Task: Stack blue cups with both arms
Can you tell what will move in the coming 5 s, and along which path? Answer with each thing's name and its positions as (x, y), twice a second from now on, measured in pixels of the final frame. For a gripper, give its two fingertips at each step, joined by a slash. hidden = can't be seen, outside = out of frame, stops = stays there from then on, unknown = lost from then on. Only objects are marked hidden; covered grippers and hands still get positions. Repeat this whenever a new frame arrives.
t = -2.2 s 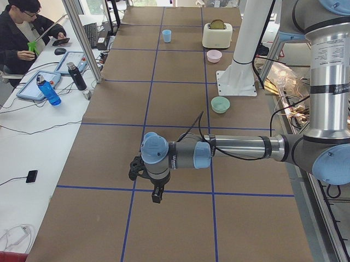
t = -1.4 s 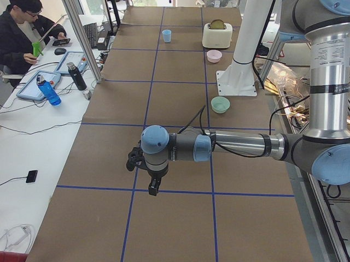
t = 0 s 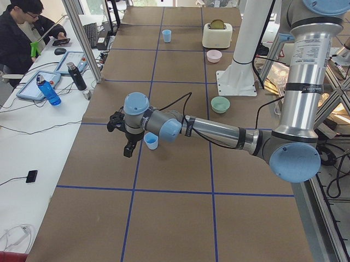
light blue cup: (151, 141) (151, 141) (151, 141) (151, 141) (151, 136) (153, 125) (157, 109) (162, 93) (167, 77) (169, 77) (172, 77)
robot's left gripper: (130, 155)/(138, 139) (138, 148)/(143, 135) (140, 150)/(145, 138) (144, 146)/(145, 143) (145, 140)/(145, 140) (147, 127)/(147, 126) (146, 101)/(146, 101) (155, 83)/(155, 83) (165, 77)/(165, 76) (170, 77)/(170, 77) (171, 78)/(171, 78)

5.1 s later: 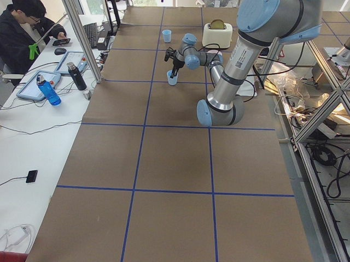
light blue cup: (167, 36) (167, 36) (167, 36) (167, 36) (167, 36) (167, 36) (167, 36) (167, 36) (167, 36) (163, 35) (159, 34)
robot's left gripper: (171, 78)/(171, 78) (170, 77)/(172, 70) (156, 85)/(160, 76) (131, 115)/(139, 105) (127, 173)/(137, 157) (143, 203)/(150, 183) (145, 204)/(152, 183) (146, 205)/(153, 184) (146, 205)/(153, 184) (148, 206)/(154, 185) (150, 208)/(157, 187)
robot's right gripper: (161, 0)/outside outside outside (154, 3)/outside (156, 11)/(155, 6) (163, 19)/(162, 14) (166, 27)/(164, 22) (164, 28)/(162, 24) (164, 31)/(163, 27) (163, 29)/(163, 29) (156, 26)/(156, 26)

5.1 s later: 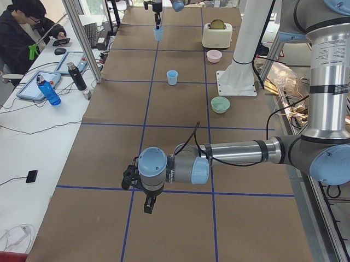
light blue cup: (158, 34) (165, 46) (172, 58) (175, 66) (175, 69) (173, 73) (172, 76) stops
robot's left gripper: (151, 208)/(157, 187) (158, 207)/(162, 186) (160, 207)/(163, 186) (161, 208)/(164, 186) (161, 208)/(164, 187) (161, 208)/(164, 187) (161, 208)/(164, 187) (162, 209)/(165, 187) (164, 203)/(166, 183) (161, 197)/(165, 176) (159, 194)/(163, 174)
robot's right gripper: (154, 26)/(154, 26) (156, 35)/(156, 35) (165, 50)/(165, 50) (170, 57)/(170, 56) (168, 58)/(168, 58) (166, 61)/(167, 60) (166, 64)/(166, 62) (157, 57)/(159, 50) (143, 31)/(143, 25) (147, 14)/(146, 8) (158, 8)/(159, 2)

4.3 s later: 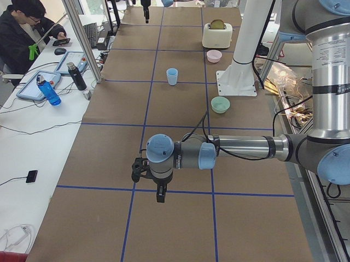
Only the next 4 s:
robot's right gripper: (144, 19)/(143, 14) (154, 10)/(154, 4) (165, 5)/outside (173, 5)/outside (172, 3)/outside stops

